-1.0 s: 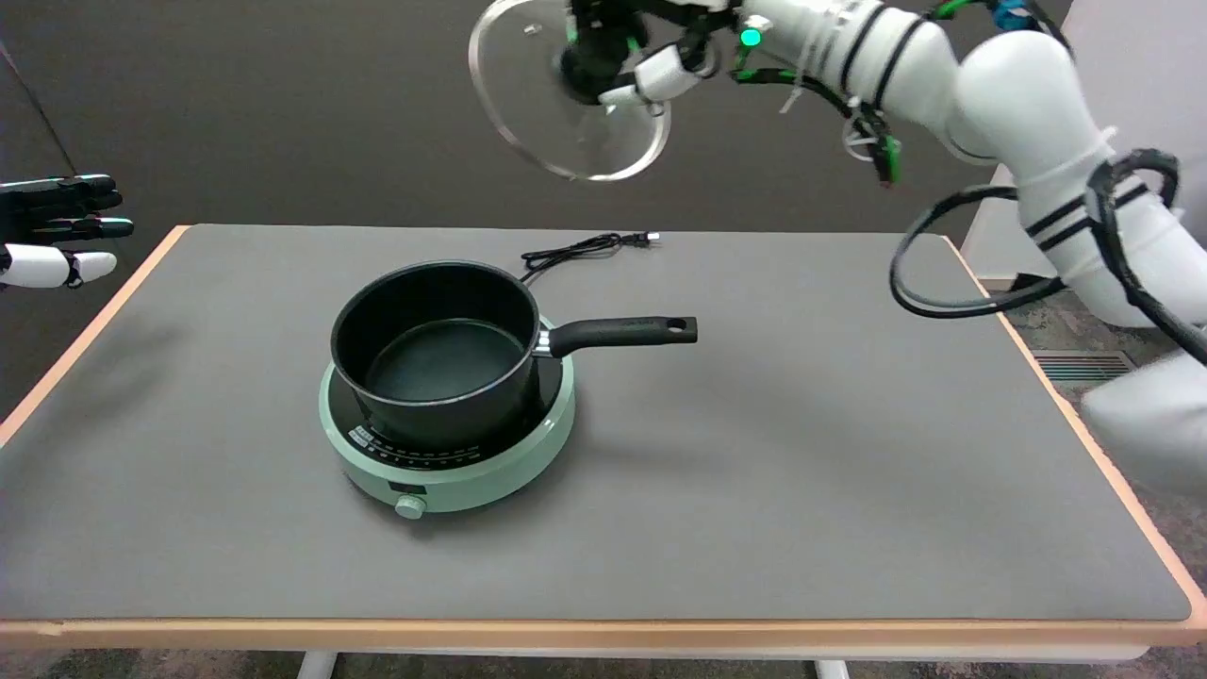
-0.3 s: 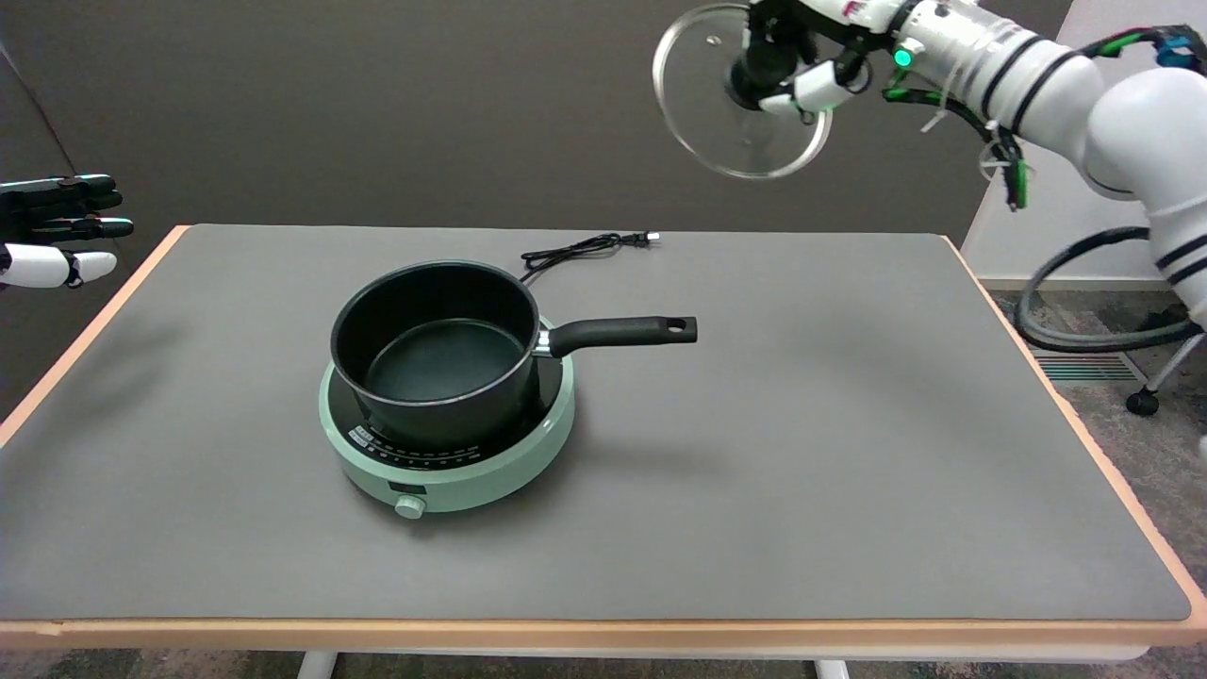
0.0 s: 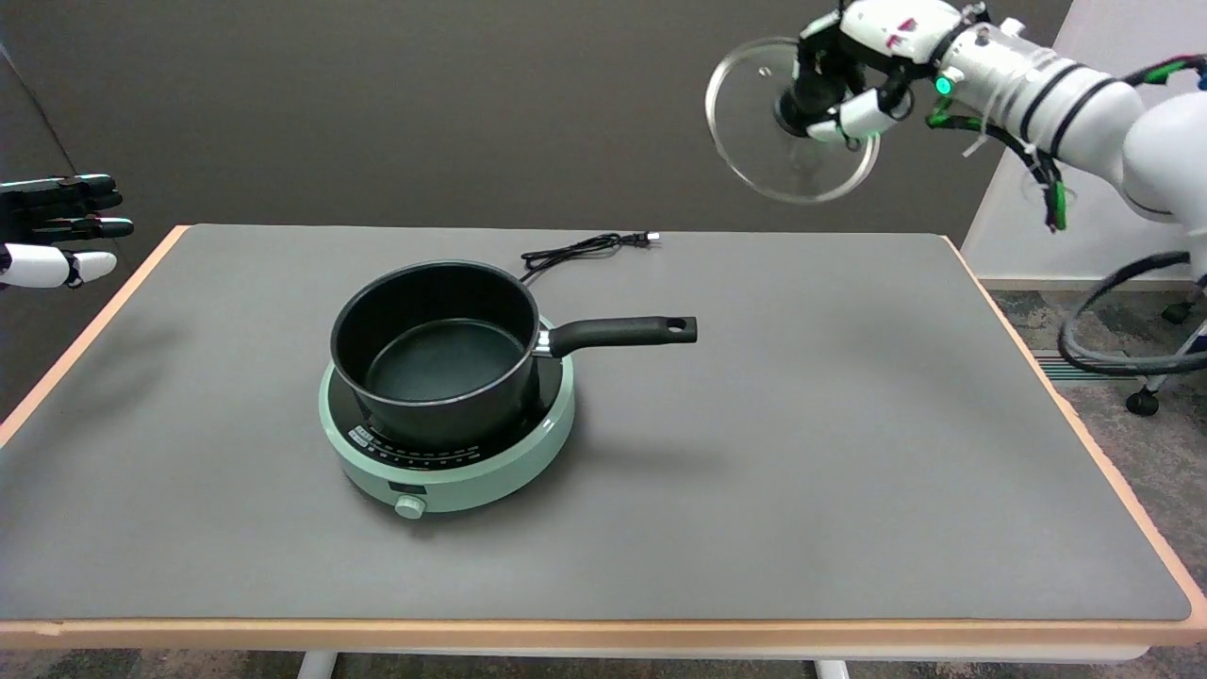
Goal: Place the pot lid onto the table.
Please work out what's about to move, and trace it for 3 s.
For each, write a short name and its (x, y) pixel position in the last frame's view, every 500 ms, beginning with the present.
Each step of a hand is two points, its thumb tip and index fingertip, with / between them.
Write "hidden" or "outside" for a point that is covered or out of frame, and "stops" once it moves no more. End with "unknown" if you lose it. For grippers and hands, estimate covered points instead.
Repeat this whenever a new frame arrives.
glass pot lid with black knob: (792, 121) (843, 196) (854, 258) (828, 295) (800, 317) (789, 316) (775, 315)
right robot hand: (811, 132)/(800, 104) (858, 204)/(847, 175) (869, 264)/(854, 238) (843, 297)/(828, 274) (812, 316)/(798, 292) (799, 314)/(787, 289) (790, 307)/(770, 269)

